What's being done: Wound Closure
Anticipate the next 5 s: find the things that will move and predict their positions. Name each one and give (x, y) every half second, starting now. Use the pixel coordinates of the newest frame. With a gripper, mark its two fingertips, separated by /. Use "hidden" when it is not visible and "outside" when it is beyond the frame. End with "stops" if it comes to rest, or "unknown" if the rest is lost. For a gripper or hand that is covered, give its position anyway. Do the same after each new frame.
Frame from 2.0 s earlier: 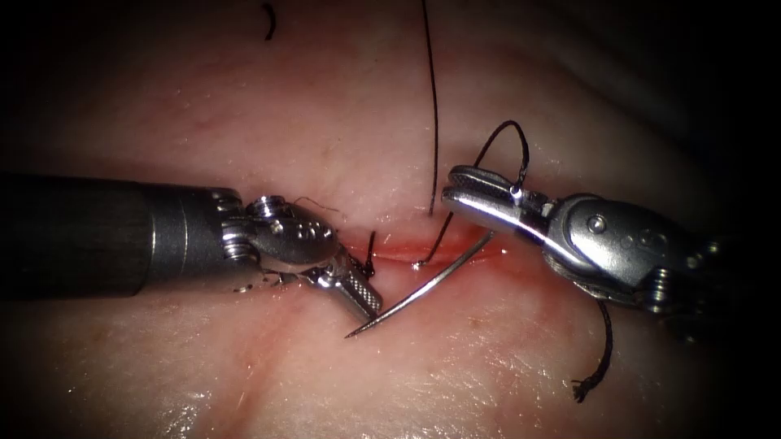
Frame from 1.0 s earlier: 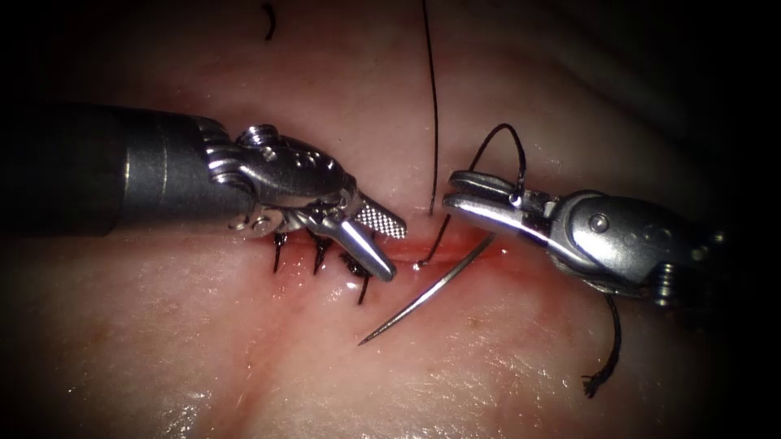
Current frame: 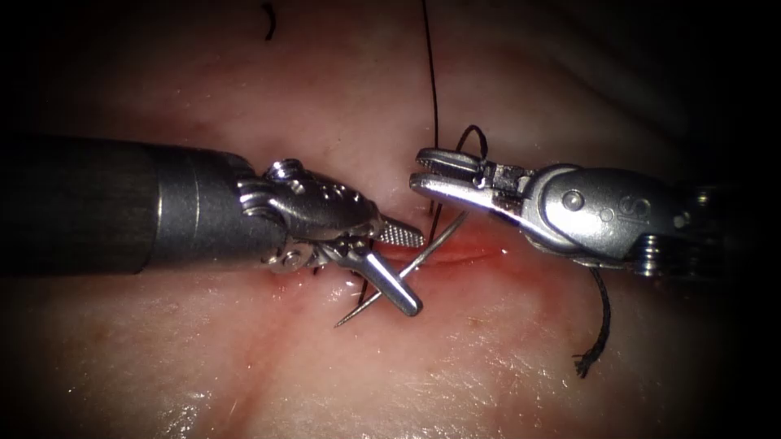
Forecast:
curved suture needle: (422, 254) (425, 261) (428, 268) (432, 271) (438, 266) (447, 266) (455, 267) (465, 266) (480, 257) (514, 261) (532, 267)
black suture thread: (443, 137) (441, 139) (439, 141) (428, 146) (428, 146) (430, 146) (436, 145) (441, 144) (445, 145) (451, 150) (456, 152)
left gripper: (422, 240)/(416, 310) (430, 263)/(425, 308) (438, 285)/(434, 306) (448, 287)/(444, 300) (458, 280)/(455, 293) (467, 278)/(465, 289) (452, 266)/(462, 300) (434, 254)/(451, 316) (407, 247)/(417, 343) (394, 250)/(399, 332) (385, 248)/(387, 287)
right gripper: (419, 156)/(411, 182) (435, 156)/(419, 203) (451, 156)/(427, 224) (477, 163)/(447, 232) (478, 184)/(445, 256) (481, 159)/(439, 228) (479, 171)/(452, 215) (481, 179)/(465, 202) (495, 167)/(480, 191) (515, 168)/(508, 191) (521, 178)/(518, 202)

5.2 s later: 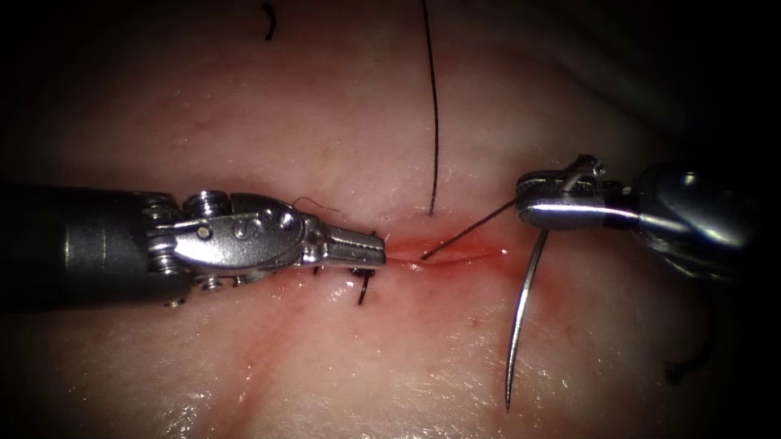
curved suture needle: (535, 271) (554, 202) (554, 209) (561, 212) (567, 218) (546, 250) (521, 259) (499, 251) (473, 234) (450, 219) (440, 223)
black suture thread: (458, 152) (473, 126) (476, 125) (477, 125) (478, 132) (469, 138) (456, 144) (438, 137) (419, 134) (405, 141) (398, 153)
left gripper: (383, 246)/(383, 260) (375, 249)/(375, 263) (393, 258)/(393, 271) (416, 265)/(414, 276) (432, 260)/(433, 268) (430, 248)/(430, 255) (420, 260)/(418, 268) (412, 257)/(402, 289) (408, 253)/(394, 298) stops
right gripper: (519, 184)/(517, 209) (532, 110)/(533, 136) (531, 121)/(532, 147) (537, 126)/(539, 149) (545, 129)/(547, 154) (526, 162)/(528, 188) (504, 174)/(504, 198) (482, 166)/(481, 189) (455, 147)/(453, 172) (432, 136)/(429, 162) (421, 145)/(417, 171)

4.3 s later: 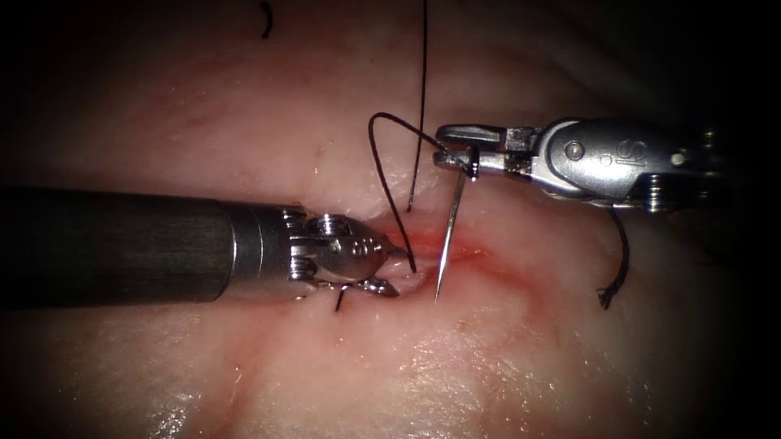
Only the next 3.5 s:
curved suture needle: (454, 217) (444, 221) (434, 225) (428, 236) (432, 241) (440, 225) (438, 217) (438, 217)
black suture thread: (408, 137) (401, 148) (394, 160) (394, 171) (403, 175) (402, 177) (394, 178) (400, 162)
left gripper: (409, 254)/(397, 294) (406, 251)/(396, 297) (404, 249)/(395, 300) (406, 246)/(397, 302) (413, 239)/(407, 299) (409, 245)/(412, 301) (385, 268)/(391, 333) (369, 265)/(378, 365)
right gripper: (437, 132)/(433, 159) (426, 142)/(422, 167) (414, 151)/(411, 176) (407, 169)/(404, 194) (412, 183)/(410, 207) (424, 166)/(420, 188) (428, 151)/(423, 175) (427, 152)/(422, 177)

